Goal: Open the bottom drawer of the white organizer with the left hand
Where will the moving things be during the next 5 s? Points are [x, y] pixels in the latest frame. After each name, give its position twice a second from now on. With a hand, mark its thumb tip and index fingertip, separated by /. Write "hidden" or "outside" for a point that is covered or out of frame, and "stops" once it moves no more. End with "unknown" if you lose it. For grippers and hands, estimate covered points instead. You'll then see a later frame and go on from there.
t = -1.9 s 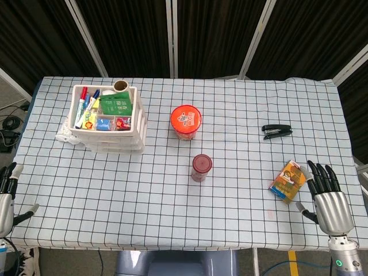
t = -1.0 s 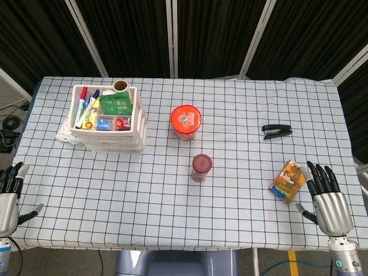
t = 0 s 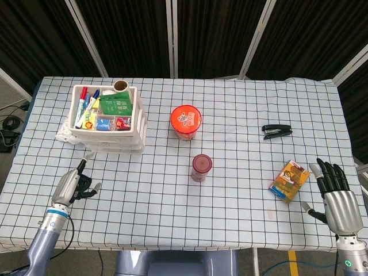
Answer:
left robot hand: [100, 184]/[93, 153] [111, 181]/[107, 155] [118, 179]/[115, 156] [121, 176]/[118, 155] [122, 172]/[118, 154] [124, 172]/[120, 154] [126, 170]/[121, 153] [128, 169]/[122, 151] [129, 169]/[124, 151] [130, 171]/[125, 155] [128, 175]/[126, 158]

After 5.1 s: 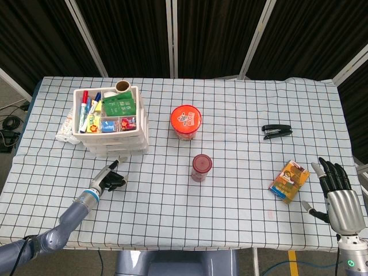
left robot hand: [127, 176]/[126, 158] [127, 174]/[124, 156] [129, 172]/[127, 155] [132, 172]/[128, 154] [133, 172]/[130, 155] [135, 175]/[132, 158] [135, 179]/[138, 163] [130, 183]/[133, 164] [111, 181]/[114, 159] [105, 180]/[108, 163] [103, 176]/[104, 159]

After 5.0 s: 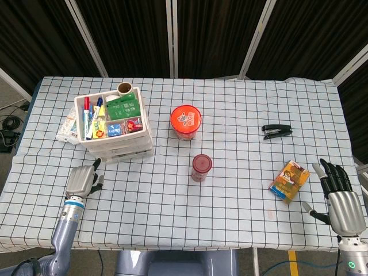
clear plastic drawer: [124, 143] [124, 143] [124, 144] [125, 151] [125, 160] [125, 163] [126, 167] [127, 171] stops
small green block: hidden hidden hidden [122, 160] [122, 167] [124, 170] [124, 174] [125, 179] stops
left robot hand: [103, 176]/[104, 159] [105, 175]/[105, 158] [105, 174]/[106, 158] [106, 175]/[109, 163] [106, 177]/[109, 167] [106, 182]/[109, 172] [105, 187]/[109, 177] [107, 193]/[111, 183] [105, 193]/[110, 178] [106, 193]/[111, 169] [109, 186]/[119, 167]

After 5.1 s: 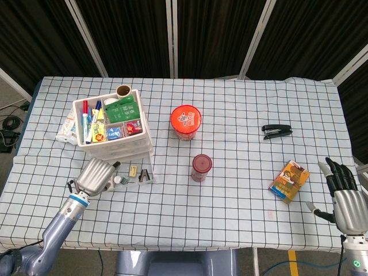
left robot hand: [110, 184]/[121, 167] [120, 182]/[130, 168] [123, 182]/[132, 171] [125, 183]/[132, 174] [125, 183]/[133, 174] [127, 183]/[134, 175] [126, 183]/[134, 175] [127, 183]/[133, 176] [126, 183]/[132, 177] [123, 183]/[130, 176] [121, 181]/[128, 174]

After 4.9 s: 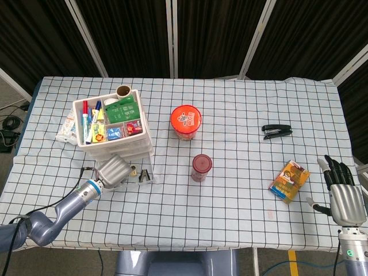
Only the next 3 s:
small green block: hidden [120, 177] [87, 178] [64, 178] [80, 160] [83, 156] [83, 156]
left robot hand: [122, 181]/[129, 175] [117, 180]/[124, 172] [86, 183]/[91, 174] [61, 181]/[67, 173] [71, 174]/[76, 157] [68, 180]/[70, 154] [65, 201]/[61, 166]
right robot hand: [307, 198]/[318, 160] [307, 199]/[319, 160] [304, 204]/[313, 164] [303, 204]/[312, 164] [304, 204]/[312, 164] [302, 205]/[309, 165] [302, 203]/[309, 165]

